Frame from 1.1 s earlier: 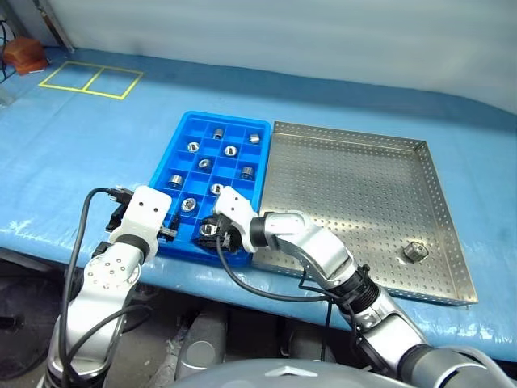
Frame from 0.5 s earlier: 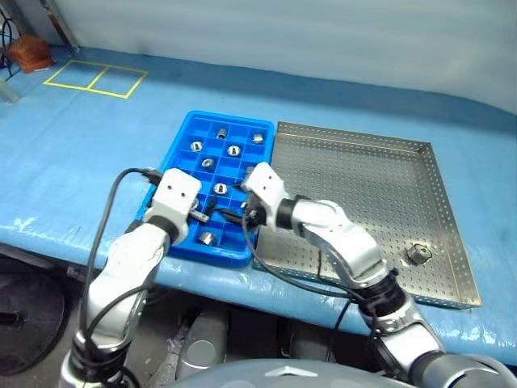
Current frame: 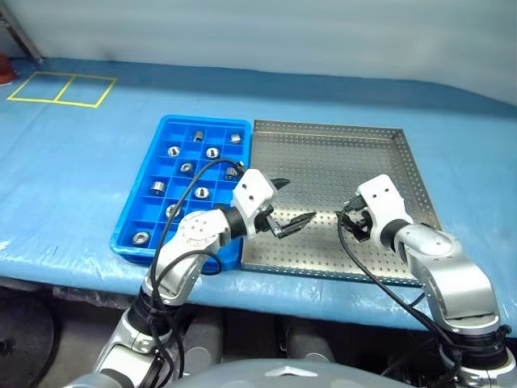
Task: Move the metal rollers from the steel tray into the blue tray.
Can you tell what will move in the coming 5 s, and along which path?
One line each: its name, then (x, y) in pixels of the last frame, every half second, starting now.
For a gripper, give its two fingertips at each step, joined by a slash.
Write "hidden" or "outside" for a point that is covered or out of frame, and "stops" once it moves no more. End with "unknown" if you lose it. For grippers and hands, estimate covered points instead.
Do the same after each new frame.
metal roller: hidden hidden hidden hidden hidden hidden (200, 241) (205, 239) (214, 237) (211, 238) (194, 246)
metal roller: hidden hidden (381, 231) (382, 231) (380, 229) hidden hidden hidden hidden (245, 219) (226, 221)
left gripper: (290, 181)/(317, 213) (313, 196)/(336, 233) (307, 199)/(330, 234) (304, 199)/(327, 234) (301, 198)/(324, 232) (284, 193)/(309, 224) (213, 172)/(246, 187) (175, 164)/(211, 169) (182, 167)/(218, 173) (212, 161)/(245, 172) (259, 165)/(285, 190)
right gripper: (337, 213)/(361, 202) (360, 230)/(386, 218) (369, 227)/(392, 224) (374, 226)/(390, 225) (370, 221)/(384, 219) (332, 200)/(345, 194) (259, 189)/(269, 180) (229, 197)/(238, 187) (240, 202)/(249, 191) (266, 182)/(278, 168) (316, 191)/(332, 180)

